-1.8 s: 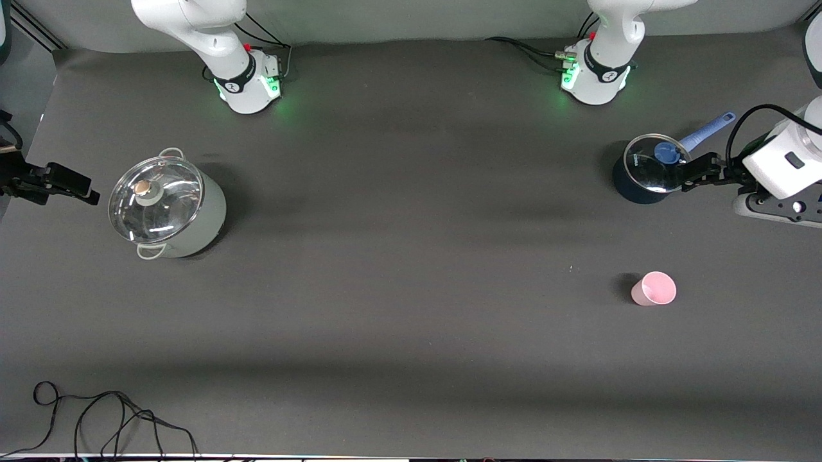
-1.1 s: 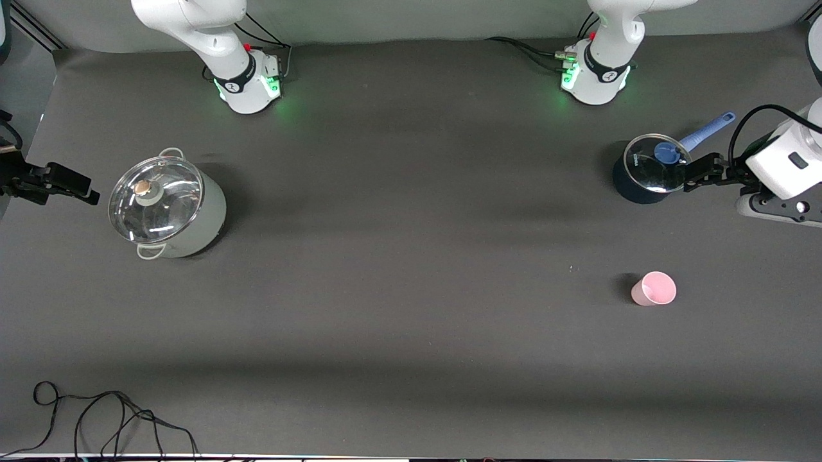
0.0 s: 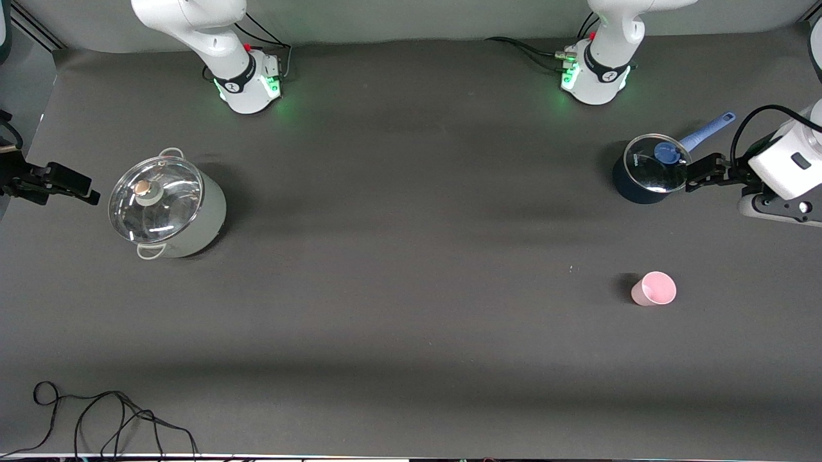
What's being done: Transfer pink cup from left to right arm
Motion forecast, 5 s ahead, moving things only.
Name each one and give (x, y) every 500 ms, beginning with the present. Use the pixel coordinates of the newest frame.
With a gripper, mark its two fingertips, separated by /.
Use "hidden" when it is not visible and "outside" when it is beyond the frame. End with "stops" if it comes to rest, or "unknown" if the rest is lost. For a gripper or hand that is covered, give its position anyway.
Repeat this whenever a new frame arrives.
robot's left gripper: (689, 187)/(741, 195) (689, 187)/(741, 195) (702, 186)/(754, 197) (740, 198)/(783, 226) (742, 227)/(766, 268) (720, 245)/(734, 284) (680, 260)/(692, 296) (670, 263)/(683, 298) (664, 268)/(677, 303) (649, 274)/(664, 308) (638, 279)/(653, 313)

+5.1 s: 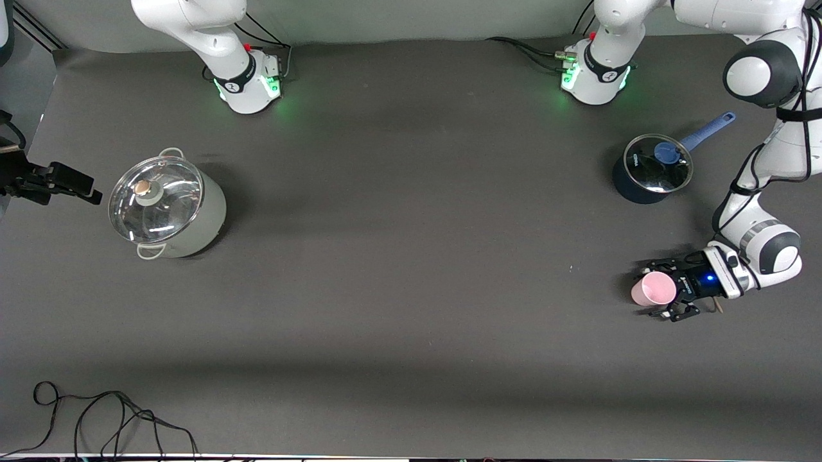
pink cup: (654, 289) (649, 294) (607, 316) (521, 338) (441, 340) (367, 310) (324, 273) (305, 247) (298, 237) (305, 244) (305, 245)
robot's left gripper: (637, 280)/(651, 313) (629, 288)/(639, 312) (585, 310)/(595, 336) (498, 333)/(509, 361) (423, 343)/(439, 372) (335, 306)/(356, 335) (297, 266)/(318, 296) (284, 249)/(305, 277) (280, 242)/(300, 267) (288, 254)/(310, 277) (288, 254)/(310, 276)
robot's right gripper: (51, 200)/(98, 200) (51, 200)/(98, 200) (51, 200)/(98, 200) (51, 200)/(98, 200) (48, 183)/(88, 200) (63, 165)/(82, 202) (106, 156)/(122, 195) (143, 171)/(162, 213) (187, 187)/(208, 229) (228, 181)/(254, 221) (252, 198)/(277, 236)

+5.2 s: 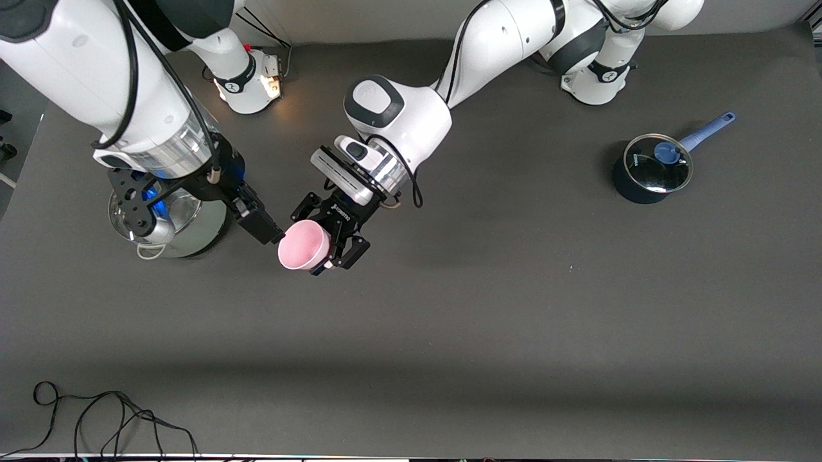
pink cup: (304, 245) (304, 245) (304, 245) (304, 245) (304, 245) (304, 245) (303, 243) (302, 243) (290, 249) (226, 271) (113, 286)
robot's left gripper: (288, 254)/(310, 276) (287, 253)/(309, 276) (287, 253)/(309, 276) (287, 253)/(309, 276) (287, 253)/(309, 276) (287, 253)/(309, 276) (287, 253)/(309, 275) (284, 249)/(306, 272) (284, 246)/(316, 279) (288, 254)/(320, 288) (338, 285)/(365, 332)
robot's right gripper: (253, 200)/(279, 238) (266, 220)/(292, 258) (283, 225)/(309, 262) (278, 221)/(305, 257) (275, 212)/(301, 249) (276, 210)/(302, 246) (287, 224)/(297, 238) (293, 231)/(293, 232) (290, 232)/(291, 233) (224, 259)/(225, 260) (75, 284)/(76, 285)

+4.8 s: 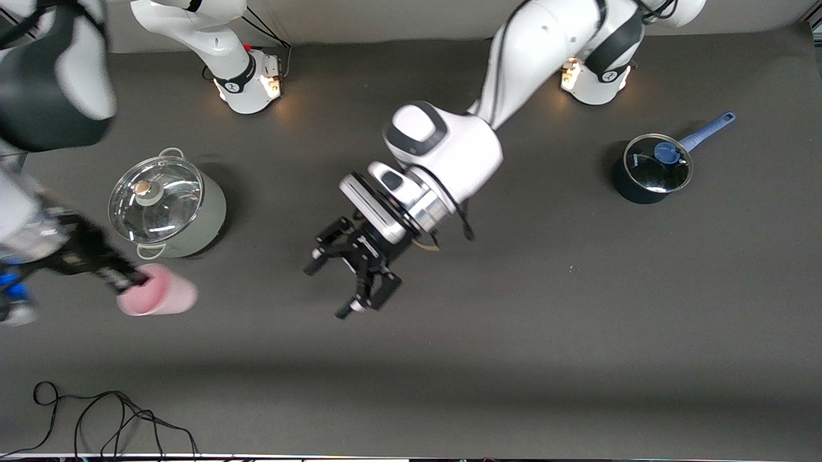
pink cup: (157, 291) (67, 280) (57, 297) (101, 320) (133, 327) (160, 332) stops
robot's left gripper: (306, 276)/(336, 316) (383, 269)/(408, 321) (494, 239)/(510, 291) (611, 186)/(635, 238) (659, 163)/(712, 197) (653, 176)/(710, 183) (658, 197)/(709, 192) (667, 204)/(716, 197) (659, 202)/(708, 200) (668, 212)/(717, 217) (683, 210)/(735, 222)
robot's right gripper: (145, 279)/(146, 280) (18, 280)/(19, 281) (19, 294)/(20, 294) (104, 320)/(105, 319) (136, 332)/(137, 331) (145, 334)/(145, 334) (149, 332)/(150, 332) (141, 332)/(156, 331) (125, 332)/(158, 329) (96, 320)/(135, 314) (63, 280)/(110, 274)

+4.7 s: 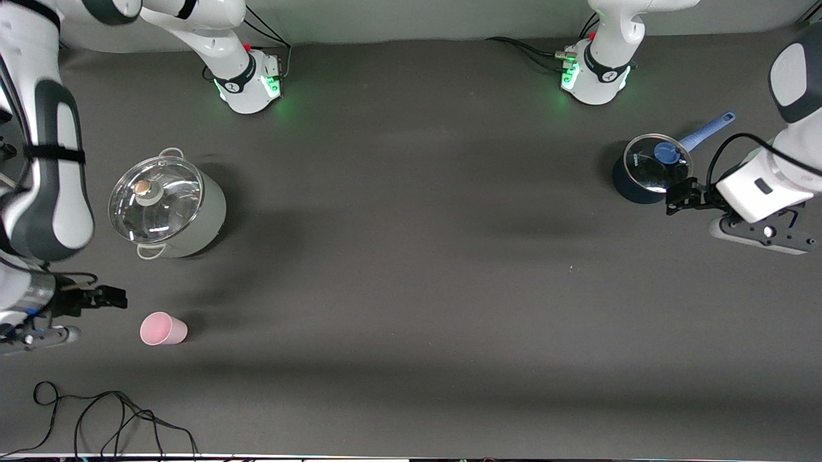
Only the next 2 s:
robot's left gripper: (670, 211)/(720, 221) (686, 207)/(739, 219) (681, 209)/(733, 221) (688, 210)/(740, 221) (709, 203)/(767, 214)
robot's right gripper: (81, 311)/(123, 304) (55, 261)/(104, 257) (58, 231)/(108, 227) (56, 219)/(106, 220) (53, 218)/(103, 219)

